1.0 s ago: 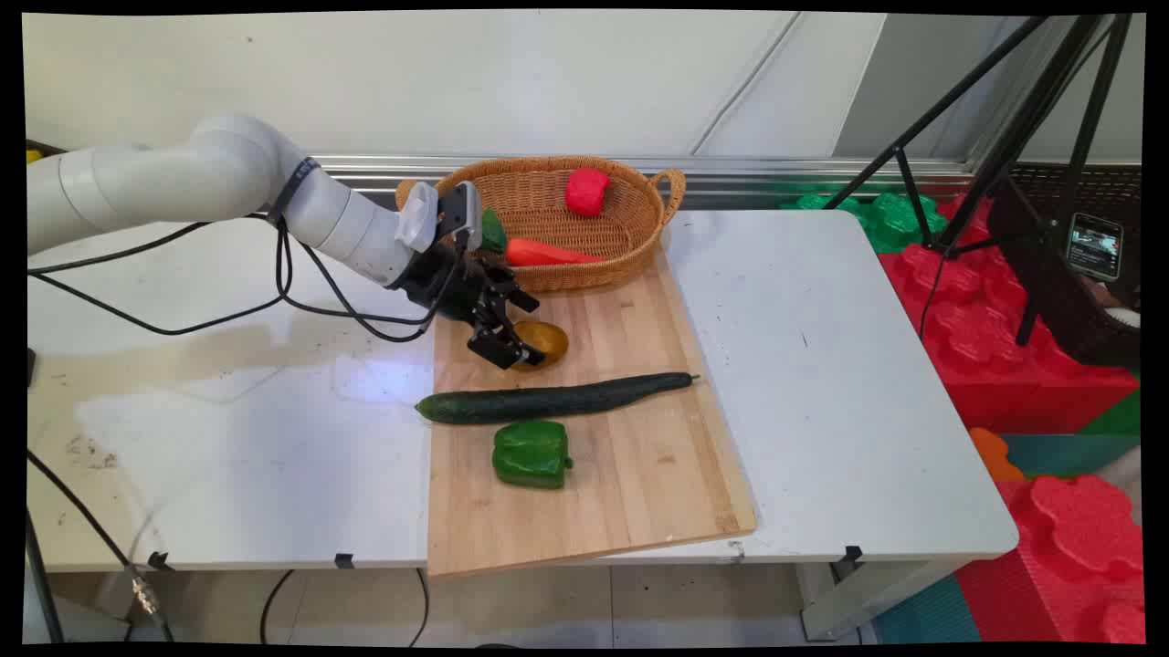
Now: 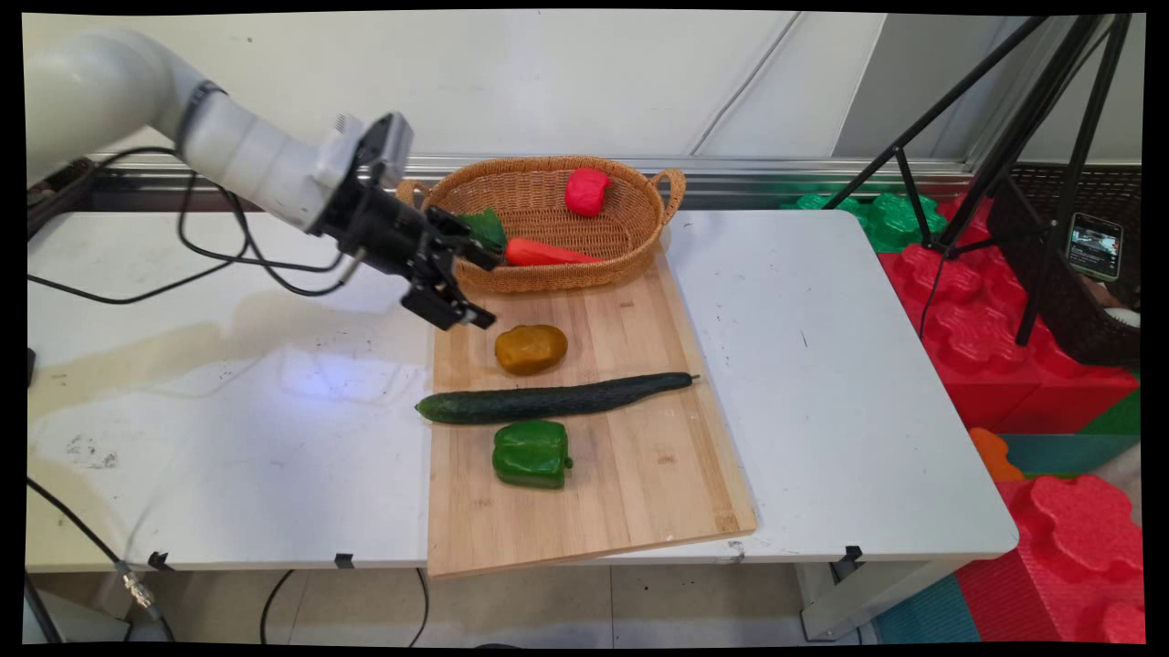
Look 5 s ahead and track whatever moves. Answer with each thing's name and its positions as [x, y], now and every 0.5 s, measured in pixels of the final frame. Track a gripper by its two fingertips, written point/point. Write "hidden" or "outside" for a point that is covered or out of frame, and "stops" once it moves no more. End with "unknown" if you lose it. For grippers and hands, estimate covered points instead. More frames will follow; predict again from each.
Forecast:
dark green cucumber: [553, 400] [553, 400] [553, 400] [553, 400] [553, 400] [553, 400] [553, 400] [553, 400] [549, 382] [543, 348] [536, 264]
black robot gripper: [499, 263]/[491, 323] [448, 248]/[438, 307] [419, 242]/[405, 301] [413, 275]/[396, 337] [428, 321]/[411, 386] [457, 358]/[442, 424] [481, 378]/[471, 440] [490, 390]/[485, 425] [480, 376]/[479, 405] [467, 345]/[467, 374] [456, 271]/[456, 299]

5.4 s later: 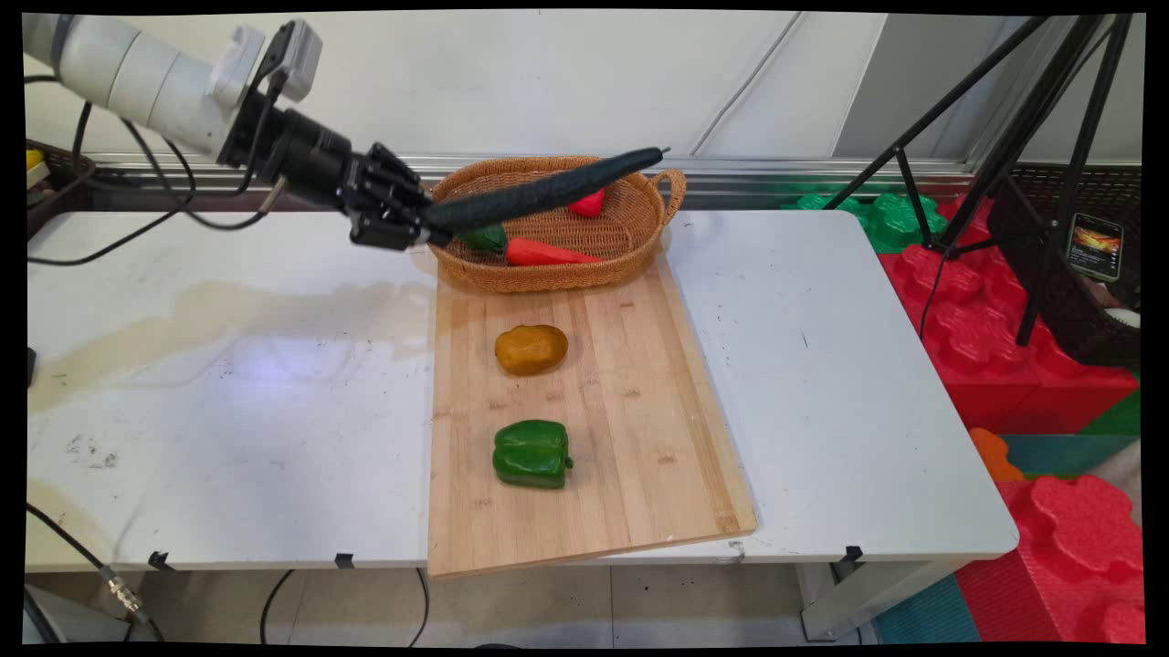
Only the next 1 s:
dark green cucumber: [530, 197] [532, 168] [544, 172]
black robot gripper: [447, 212]/[447, 239] [456, 180]/[456, 208] [479, 177]/[479, 203]

